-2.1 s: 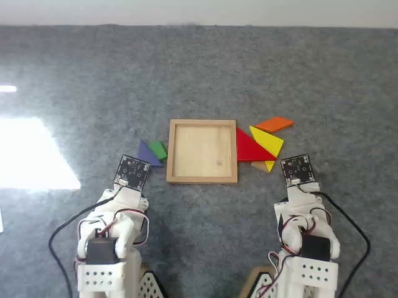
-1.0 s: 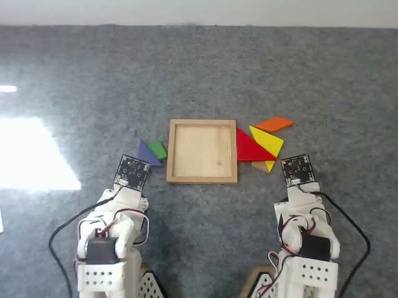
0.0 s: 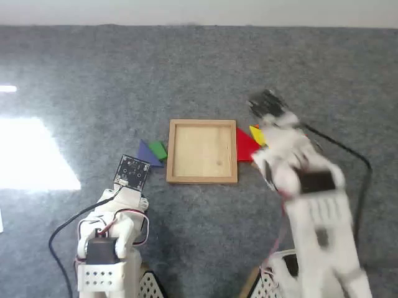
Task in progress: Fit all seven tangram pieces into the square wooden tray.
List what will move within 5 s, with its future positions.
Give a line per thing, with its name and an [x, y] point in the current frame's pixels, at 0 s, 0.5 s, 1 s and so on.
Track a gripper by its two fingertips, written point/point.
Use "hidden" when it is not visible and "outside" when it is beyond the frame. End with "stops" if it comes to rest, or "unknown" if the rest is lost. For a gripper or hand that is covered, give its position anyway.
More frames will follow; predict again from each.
large red triangle: [251, 148] [257, 157] [264, 165] [271, 174] hidden hidden hidden hidden hidden hidden hidden
large yellow triangle: [268, 145] hidden hidden hidden [277, 146] stops
right gripper: [269, 158]/[275, 155] [267, 159]/[276, 153] [265, 159]/[276, 152] [262, 160]/[277, 151] [262, 180]/[277, 169] [266, 185]/[282, 174] [261, 183]/[279, 170] [264, 183]/[282, 171] stops

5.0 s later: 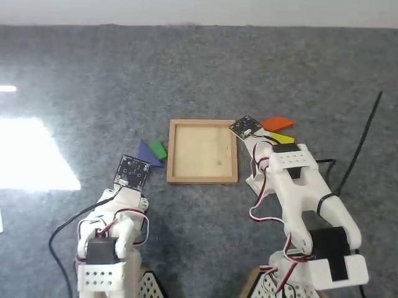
right gripper: [266, 184]/[281, 169] [268, 182]/[281, 169] [268, 182]/[280, 170] [268, 187]/[279, 173] [268, 192]/[280, 175] [269, 196]/[281, 177] [271, 199]/[281, 177] [274, 200]/[281, 176] [275, 196]/[280, 174] [276, 187]/[283, 169] [263, 172]/[272, 154]

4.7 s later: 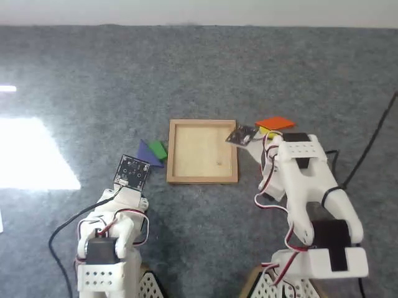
large red triangle: hidden hidden [223, 134] [206, 133] [205, 133] [203, 132] [203, 132] [198, 132] [201, 133] [203, 134] [205, 134]
right gripper: [277, 183]/[285, 165] [254, 164]/[263, 147] [218, 145]/[221, 126] [203, 144]/[206, 125] [201, 143]/[205, 122] [218, 140]/[229, 124] [221, 135]/[232, 127] [221, 134]/[231, 127] [226, 137]/[236, 130] [231, 139]/[241, 133] [238, 142]/[248, 136]

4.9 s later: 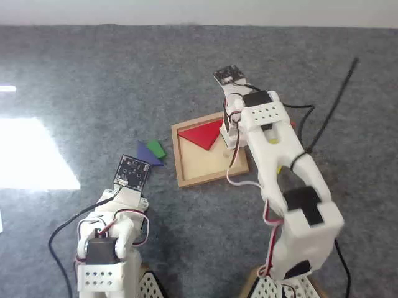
large yellow triangle: [277, 147] [277, 147] [277, 147] [278, 147] [278, 145] [275, 143] [272, 140] [272, 140] [274, 135] [278, 134] [274, 138]
small tan triangle: hidden hidden hidden [267, 164] [267, 164] [266, 164] [266, 164] [266, 164] [271, 149] [276, 149] hidden
right gripper: [235, 142]/[245, 136] [249, 146]/[262, 138] [264, 150]/[279, 141] [272, 150]/[289, 140] [271, 147]/[289, 135] [271, 144]/[288, 133] [272, 140]/[289, 133] [266, 153]/[280, 137] [267, 140]/[282, 125] [272, 142]/[284, 125] [270, 147]/[281, 129]

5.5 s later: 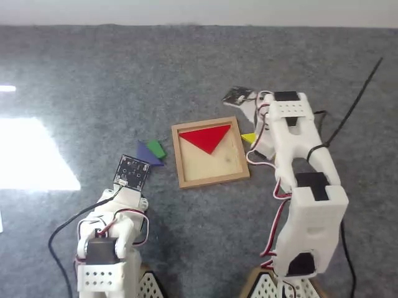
large yellow triangle: [269, 142] [269, 142] [269, 142] [269, 142] [272, 142] [276, 142] [277, 142] [277, 143] [255, 144] [218, 146] [193, 155]
small tan triangle: hidden hidden hidden [274, 162] [274, 166] [274, 171] stops
right gripper: [269, 152]/[279, 133] [268, 152]/[278, 133] [268, 151]/[277, 134] [268, 151]/[277, 134] [270, 150]/[279, 134] [271, 149]/[281, 134] [272, 149]/[282, 134] [272, 149]/[282, 134] [248, 148]/[261, 137] [209, 147]/[226, 142] [185, 153]/[202, 150]

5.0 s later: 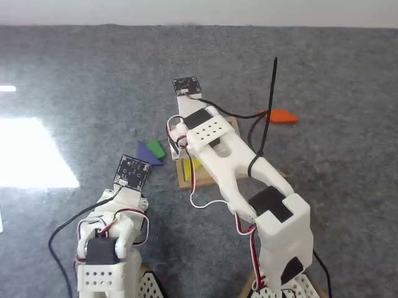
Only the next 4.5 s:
right gripper: [185, 153]/[202, 150] [184, 153]/[204, 149] [188, 151]/[207, 145] [199, 143]/[214, 138] [202, 143]/[215, 140] [205, 139]/[218, 136] [208, 136]/[222, 132] [250, 120]/[264, 115] [284, 125]/[294, 111] [287, 128]/[290, 109]

